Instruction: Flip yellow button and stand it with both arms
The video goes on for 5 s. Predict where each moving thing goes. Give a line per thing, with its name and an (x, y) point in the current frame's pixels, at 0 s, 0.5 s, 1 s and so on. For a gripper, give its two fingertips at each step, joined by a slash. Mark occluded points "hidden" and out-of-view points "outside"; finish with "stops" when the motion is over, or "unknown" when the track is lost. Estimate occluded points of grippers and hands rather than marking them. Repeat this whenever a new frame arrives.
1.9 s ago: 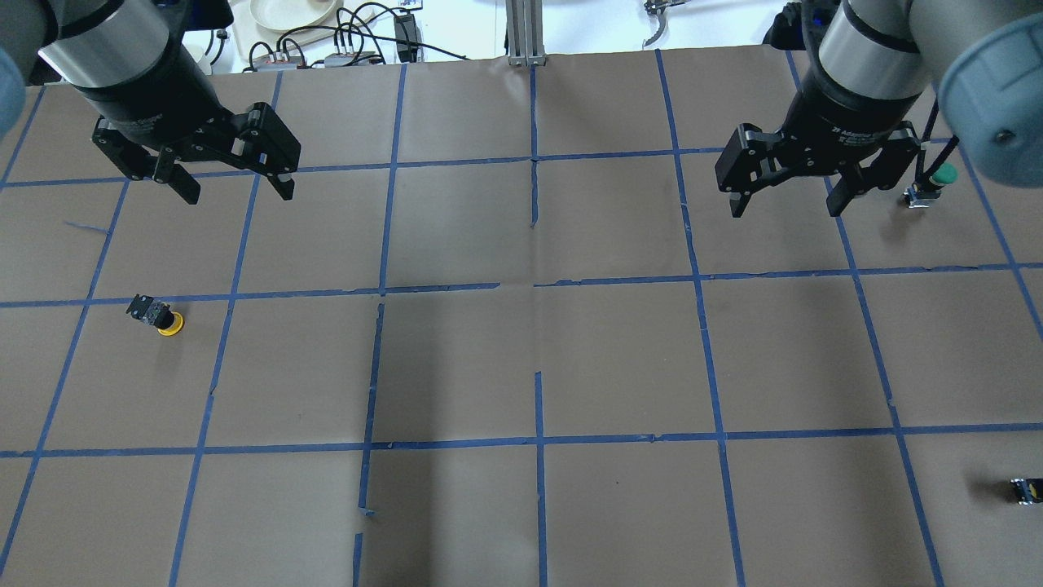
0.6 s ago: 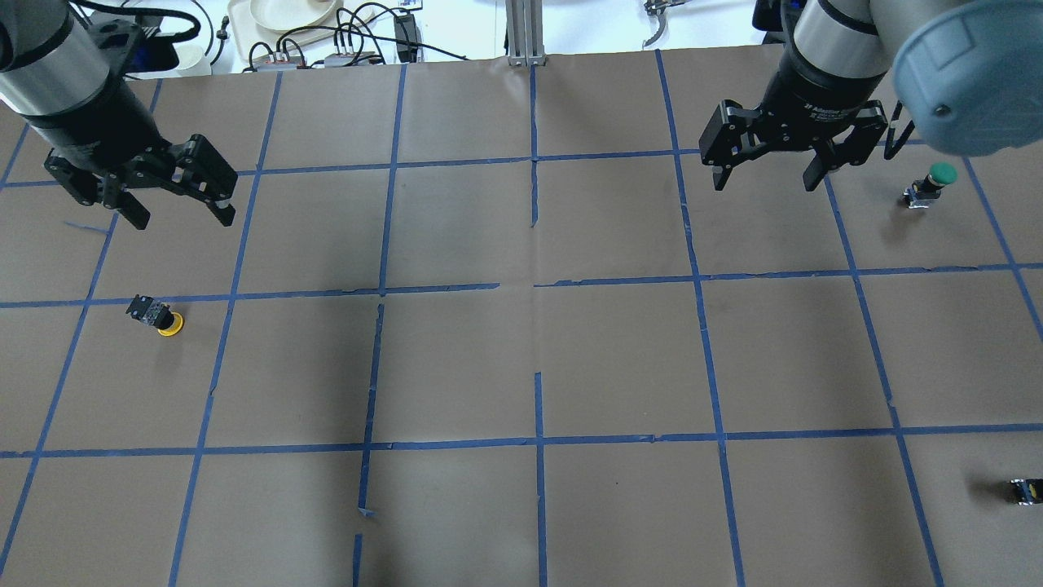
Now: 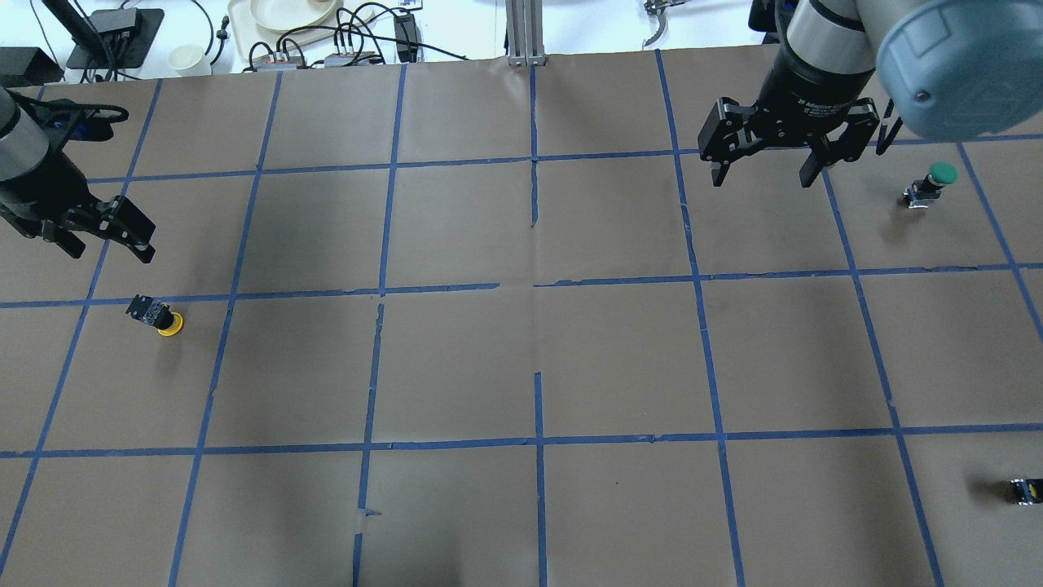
yellow push button: (156, 316) (156, 316) (156, 316) (156, 316) (169, 310) (219, 287) (268, 264) (367, 225) (460, 170) (541, 115) (546, 102)
robot's left gripper: (84, 253)/(149, 257) (104, 279)/(158, 294) (110, 301)/(158, 321) (119, 298)/(165, 316) (136, 307)/(162, 317) (154, 295)/(170, 301) (228, 260)/(243, 259) (352, 228)/(364, 217) (455, 171)/(463, 146) (521, 128)/(527, 94) (532, 118)/(536, 81)
robot's right gripper: (720, 181)/(801, 183) (720, 190)/(803, 192) (721, 194)/(805, 196) (740, 202)/(830, 202) (746, 205)/(837, 205) (744, 204)/(835, 204) (743, 203)/(834, 205) (687, 182)/(769, 211) (654, 118)/(711, 186) (633, 41)/(665, 138) (611, 24)/(635, 135)

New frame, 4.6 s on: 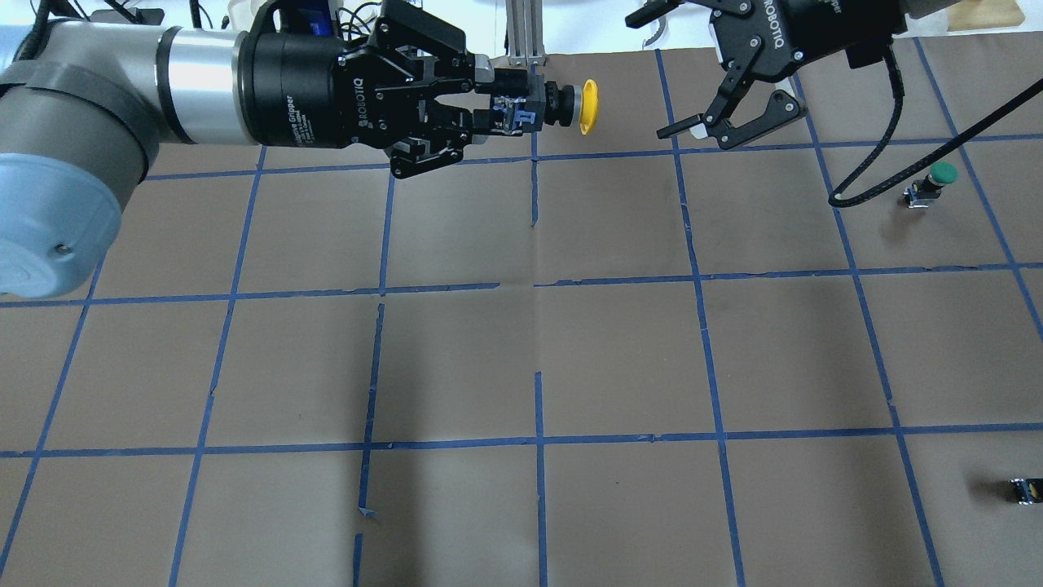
yellow push button: (544, 106) (547, 101) (549, 96) (551, 93) (548, 88) (547, 84) (546, 80) (590, 64) (690, 137) (790, 209) (873, 259)
robot's left gripper: (527, 121)/(532, 85) (534, 116)/(537, 78) (536, 114)/(538, 75) (536, 114)/(538, 75) (536, 113)/(538, 73) (536, 114)/(538, 73) (527, 132)/(529, 45) (491, 170)/(508, 72) (412, 228)/(456, 167) (311, 244)/(377, 211) (235, 215)/(317, 204)
robot's right gripper: (629, 29)/(657, 131) (604, 29)/(627, 140) (584, 36)/(605, 144) (574, 26)/(591, 135) (569, 47)/(581, 122) (570, 58)/(577, 108) (572, 56)/(579, 106) (619, 31)/(624, 81) (712, 72)/(727, 115) (784, 172)/(811, 193) (863, 233)/(892, 232)

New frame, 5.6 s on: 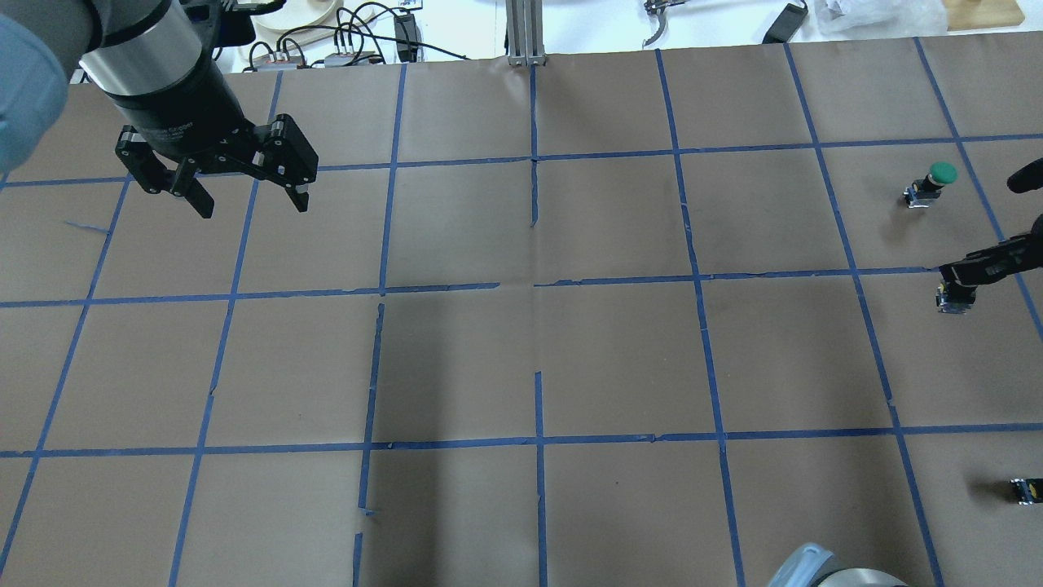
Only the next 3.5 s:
yellow push button: (957, 293) (967, 302) (968, 310) (969, 318) stops
robot's right gripper: (945, 271)/(970, 261) (972, 286)/(994, 277) (968, 295)/(988, 287) (965, 305)/(1004, 290) (995, 288)/outside (988, 228)/outside (871, 216)/(968, 226) (783, 251)/(882, 256)

